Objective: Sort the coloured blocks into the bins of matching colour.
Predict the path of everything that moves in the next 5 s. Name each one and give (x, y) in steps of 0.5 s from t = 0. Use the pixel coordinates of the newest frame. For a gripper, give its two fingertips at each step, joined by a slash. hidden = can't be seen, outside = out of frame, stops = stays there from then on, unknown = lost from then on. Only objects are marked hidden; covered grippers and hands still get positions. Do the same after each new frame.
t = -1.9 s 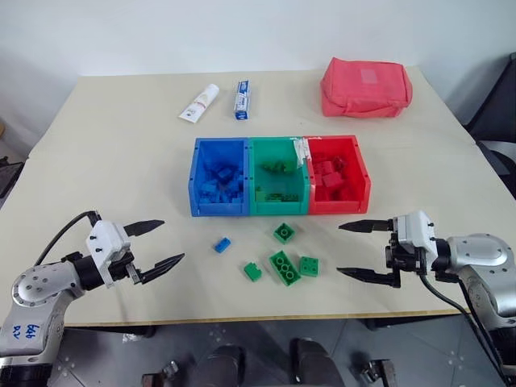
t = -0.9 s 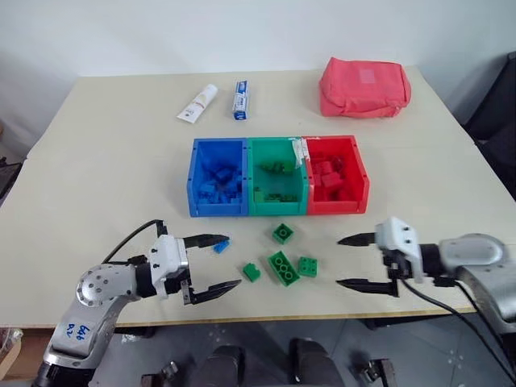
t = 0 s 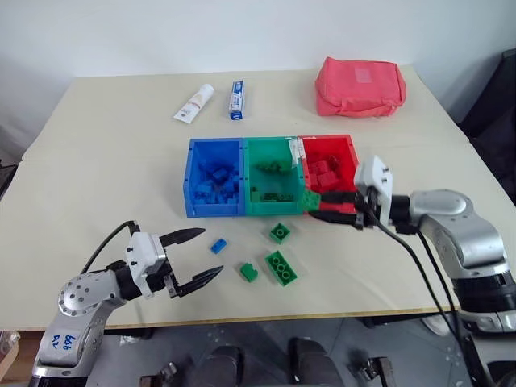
green square block: (310, 201) (276, 173) (271, 174) (274, 175) (275, 175) (272, 174) (268, 173) (264, 172) stops
long green rounded block: (281, 268) (281, 270) (277, 268) (279, 268) (279, 247) (272, 195) (271, 190) (271, 186) stops
green square hollow block: (280, 233) (280, 235) (275, 233) (277, 234) (279, 234) (276, 233) (276, 233) (276, 233) (276, 233) (279, 232) (270, 200)
left gripper: (206, 230)/(224, 266) (185, 223)/(205, 256) (200, 225)/(215, 262) (207, 235)/(218, 275) (209, 238)/(221, 278) (210, 229)/(226, 267) (203, 227)/(219, 263) (197, 225)/(213, 260) (194, 225)/(210, 260) (198, 232)/(214, 269) (187, 226)/(204, 260)
right gripper: (313, 196)/(308, 212) (297, 147)/(279, 175) (338, 198)/(327, 233) (310, 236)/(302, 272) (280, 234)/(267, 263) (282, 193)/(268, 209) (307, 204)/(294, 226) (332, 215)/(319, 244) (319, 219)/(308, 249) (280, 223)/(269, 240) (285, 193)/(272, 217)

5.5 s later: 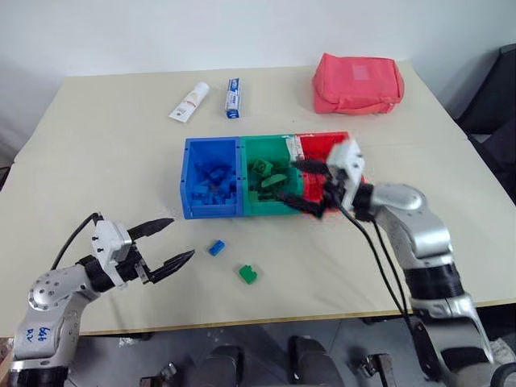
green square hollow block: (262, 168) (271, 169) (274, 169) stops
small green block: (248, 274) (251, 273) (253, 273) (253, 274) (256, 272) (274, 218) (285, 195) stops
small blue block: (217, 248) (220, 246) (222, 245) hidden hidden (225, 244) (225, 244) (225, 244) (223, 245) (225, 246) (225, 176)
left gripper: (175, 219)/(195, 250) (190, 240)/(195, 282) (251, 260)/(247, 302) (265, 267)/(261, 292) (268, 266)/(266, 283) (282, 191)/(289, 208) (263, 169)/(276, 194) (205, 210)/(218, 240) (191, 232)/(206, 263) (224, 238)/(234, 253) (223, 173)/(232, 180)
right gripper: (290, 163)/(274, 194) (324, 229)/(322, 272) (331, 251)/(330, 299) (335, 253)/(330, 300) (341, 250)/(332, 295) (364, 217)/(341, 253) (362, 206)/(337, 241) (334, 219)/(322, 260) (322, 229)/(317, 272) (334, 231)/(326, 273) (349, 207)/(327, 244)

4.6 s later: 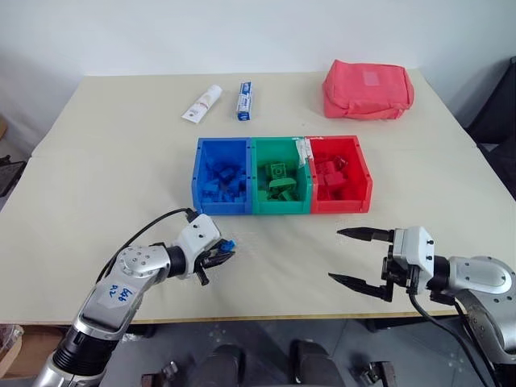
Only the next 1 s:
small blue block: (227, 246) (224, 159) (223, 172)
left gripper: (227, 241)/(235, 252) (222, 156)/(231, 162) (223, 155)/(247, 175)
right gripper: (336, 231)/(327, 273) (352, 201)/(327, 237) (361, 198)/(332, 231)

